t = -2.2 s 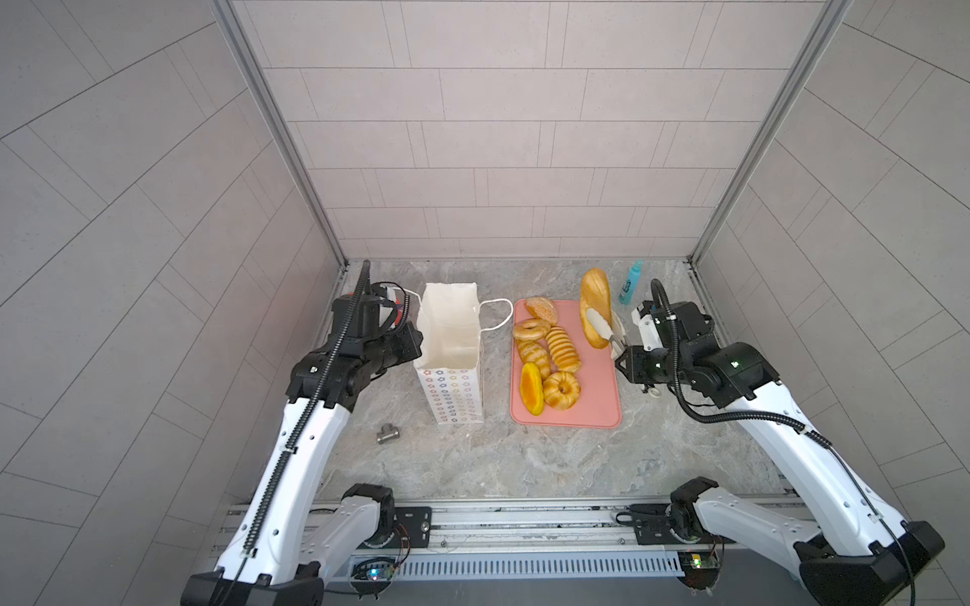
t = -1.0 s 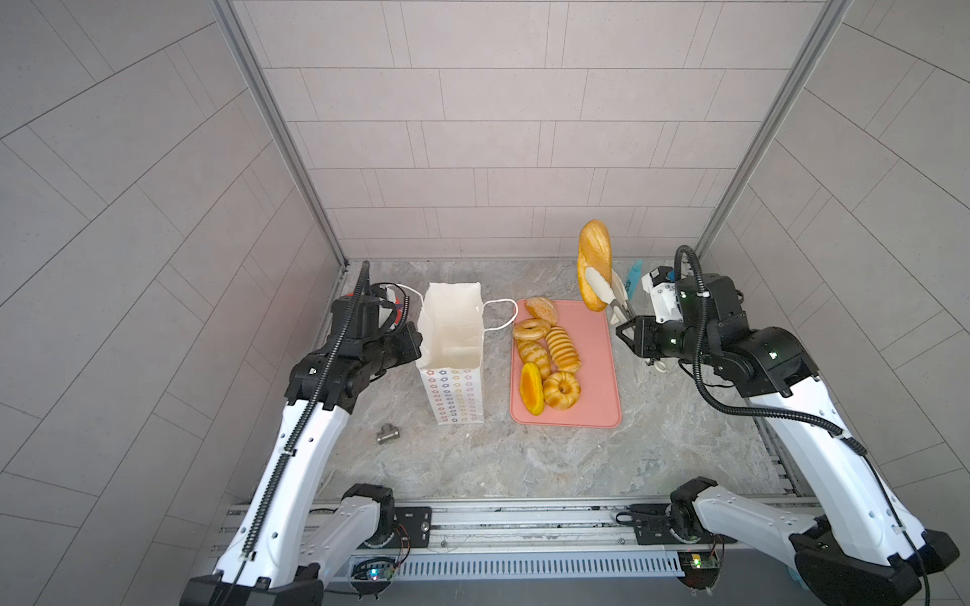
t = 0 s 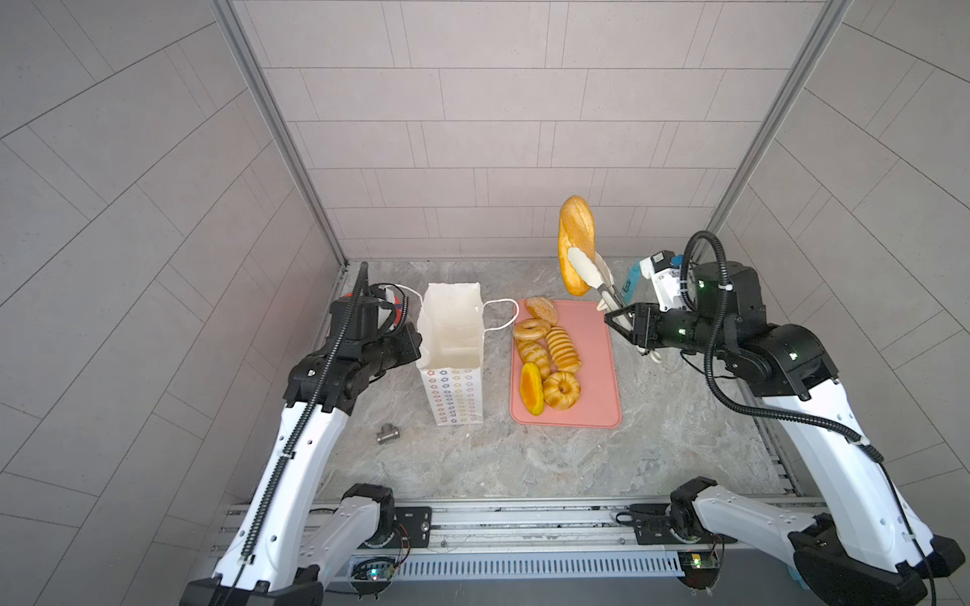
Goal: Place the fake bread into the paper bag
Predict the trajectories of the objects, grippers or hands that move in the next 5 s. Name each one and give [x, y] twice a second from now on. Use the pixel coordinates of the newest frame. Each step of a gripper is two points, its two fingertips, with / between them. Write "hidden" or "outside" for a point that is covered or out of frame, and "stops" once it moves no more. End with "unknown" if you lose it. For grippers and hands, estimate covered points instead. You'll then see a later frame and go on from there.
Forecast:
baguette loaf: [576, 245] [553, 240] [509, 248] [479, 261] [464, 278] [457, 289] [453, 302] [451, 322] [450, 358] stops
right gripper: [570, 248]/[590, 247] [546, 244]/[566, 241] [504, 253]/[524, 248] [474, 269]/[495, 262] [459, 286]/[480, 276] [453, 297]/[473, 287] [448, 312]/[467, 300] [443, 317]/[467, 304] [438, 317]/[467, 301] [441, 308]/[468, 294] [458, 279]/[488, 267]

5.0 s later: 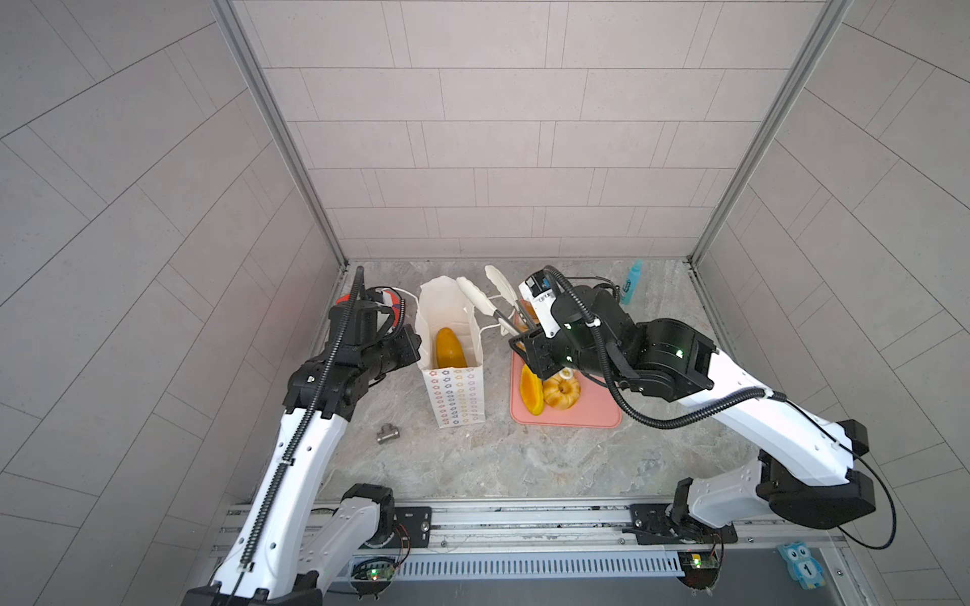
right gripper: [458, 279]/[488, 267] [509, 273]/[537, 266] [551, 301]/[578, 297] [558, 341]/[582, 336] [555, 366]/[579, 358] [554, 390]/[579, 379] [552, 404]/[581, 390] [547, 408]/[577, 391] [546, 401]/[574, 386] [544, 394]/[572, 381] [546, 385]/[576, 373]

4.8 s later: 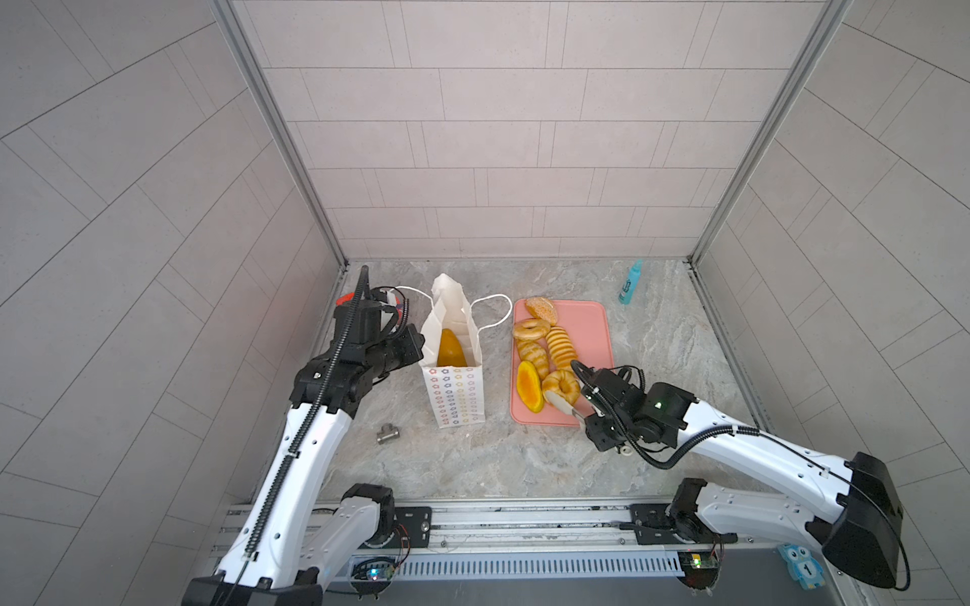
ring-shaped bread roll: [561, 388] [564, 374] [573, 343] [578, 317] [575, 299] [572, 281] [562, 266] [546, 254] [516, 254] [476, 275] [455, 290]
right gripper: [544, 392]/[573, 379] [549, 377]/[579, 367] [557, 345]/[588, 338] [561, 317]/[594, 312] [558, 299]/[592, 294] [556, 281]/[590, 276] [546, 266]/[581, 261] [531, 254]/[566, 249] [501, 256]/[536, 246] [462, 281]/[496, 264] [440, 297]/[474, 278]

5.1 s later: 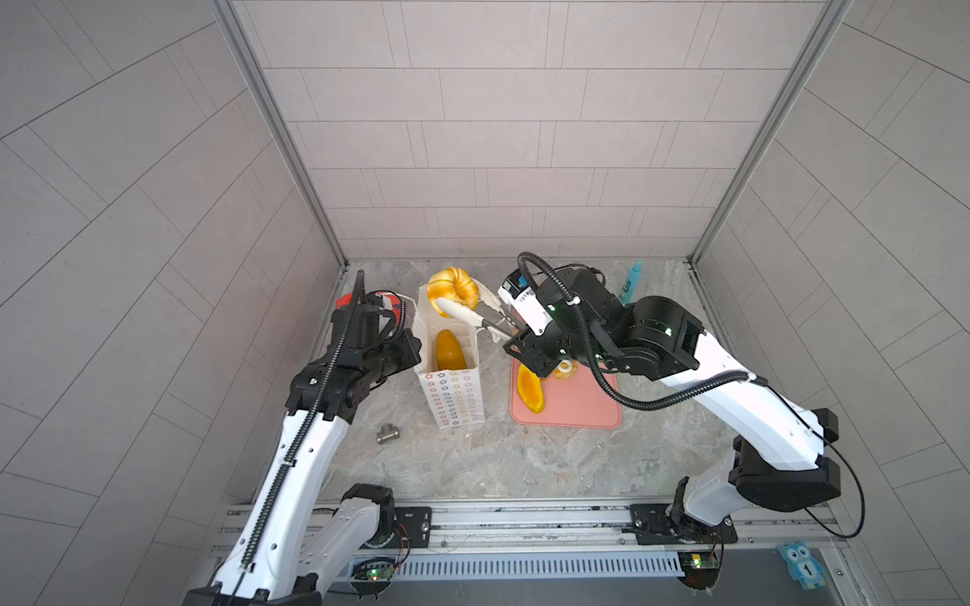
ring-shaped bread roll: [453, 292] [447, 304] [447, 313] [451, 320] [451, 347] stops
right gripper: [438, 300]/[473, 280] [433, 312]/[466, 292] [433, 320]/[467, 299] [435, 329]/[469, 305] [433, 331]/[469, 303] [432, 329]/[467, 299] [438, 304]/[472, 275] [452, 279]/[488, 251] [494, 271]/[532, 248] [528, 282]/[564, 265] [530, 315]/[563, 299]

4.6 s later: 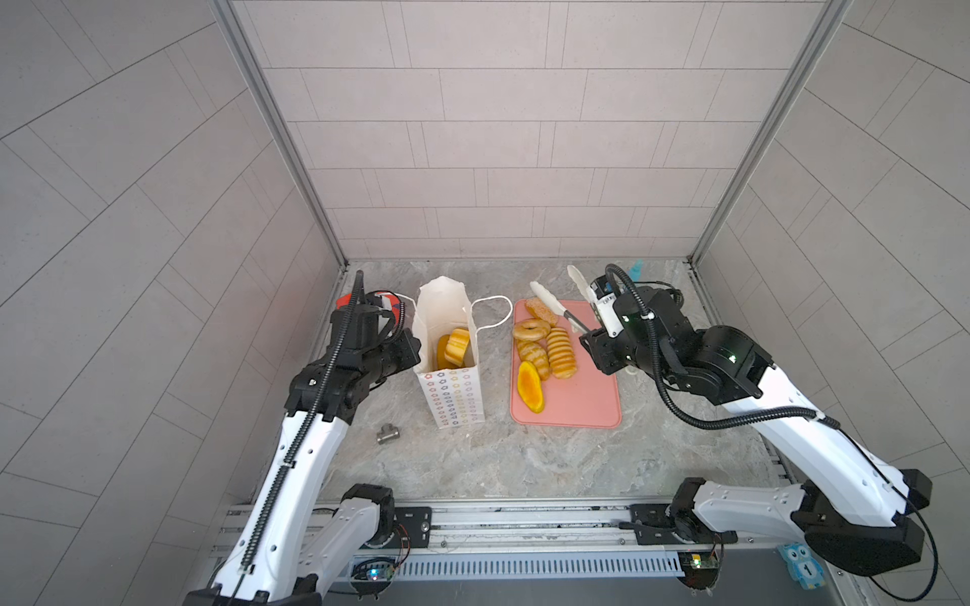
yellow-orange oval pastry: [529, 386] [529, 386] [529, 386] [529, 386] [529, 386] [529, 386] [529, 386] [527, 385] [533, 378] [543, 352] [552, 331]
right gripper: [532, 283]/[568, 267] [530, 319]/[562, 304] [530, 346]/[558, 334] [530, 368]/[556, 360] [530, 385]/[553, 377] [527, 388]/[548, 381] [523, 396]/[544, 387] [523, 396]/[538, 388] [529, 388]/[542, 381] [539, 364]/[554, 358] [548, 343]/[564, 338]

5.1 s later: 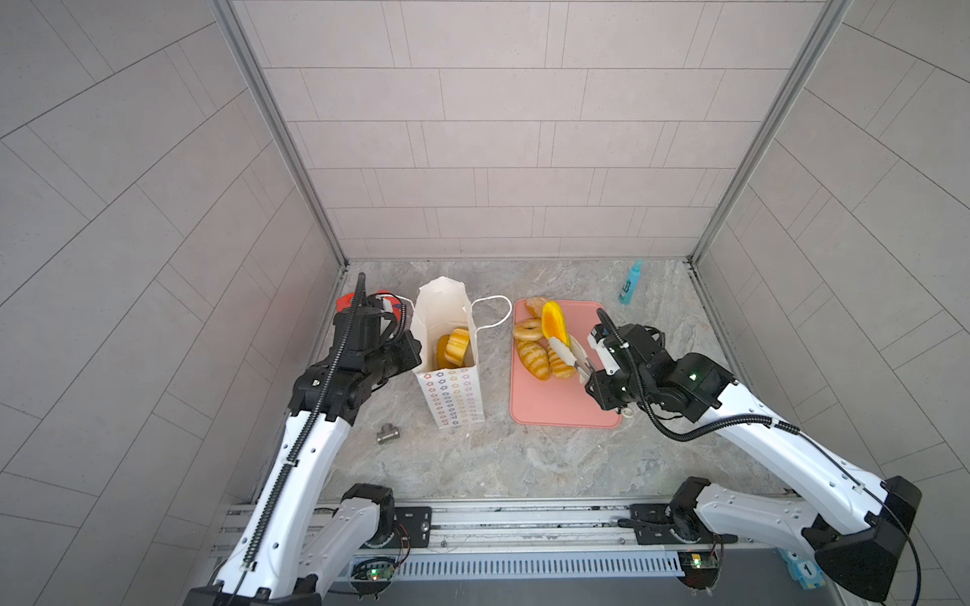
yellow-orange oval pastry: [555, 326] [565, 312] [567, 297] [568, 283] [566, 270] [563, 258] [557, 247] [544, 241] [517, 241] [486, 253] [458, 273]
right gripper: [550, 338]/[567, 333] [559, 324]/[576, 318] [560, 310]/[578, 304] [561, 297]/[579, 292] [559, 284]/[577, 278] [555, 272]/[574, 266] [548, 263]/[568, 257] [537, 258]/[556, 251] [511, 258]/[531, 252] [482, 270]/[502, 261] [455, 290]/[474, 279]

